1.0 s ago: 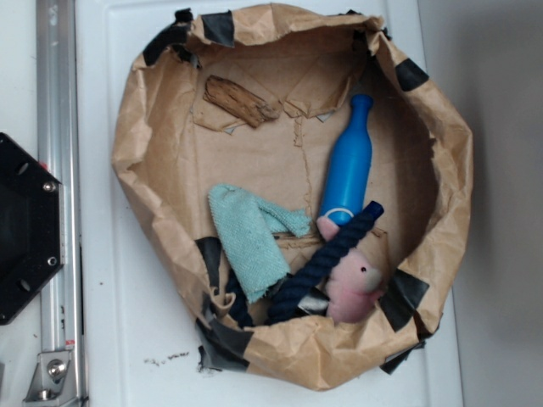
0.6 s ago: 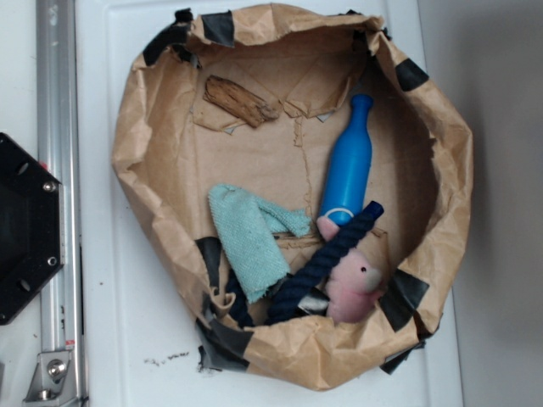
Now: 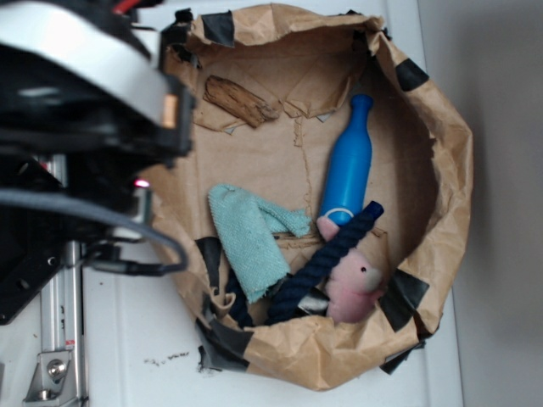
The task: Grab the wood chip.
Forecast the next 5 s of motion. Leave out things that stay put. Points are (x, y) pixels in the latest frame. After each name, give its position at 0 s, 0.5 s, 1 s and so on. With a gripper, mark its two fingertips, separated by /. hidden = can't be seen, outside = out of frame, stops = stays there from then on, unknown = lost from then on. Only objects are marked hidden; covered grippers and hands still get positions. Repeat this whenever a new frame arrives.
black robot gripper: (115, 174)/(127, 106) (214, 163)/(233, 99) (233, 123)/(257, 64) (235, 152)/(257, 93) (224, 167)/(245, 109) (193, 162)/(216, 104) (186, 141)/(209, 84) (204, 132)/(228, 76) (224, 138)/(247, 83) (236, 131)/(256, 81) (239, 119)/(253, 88)

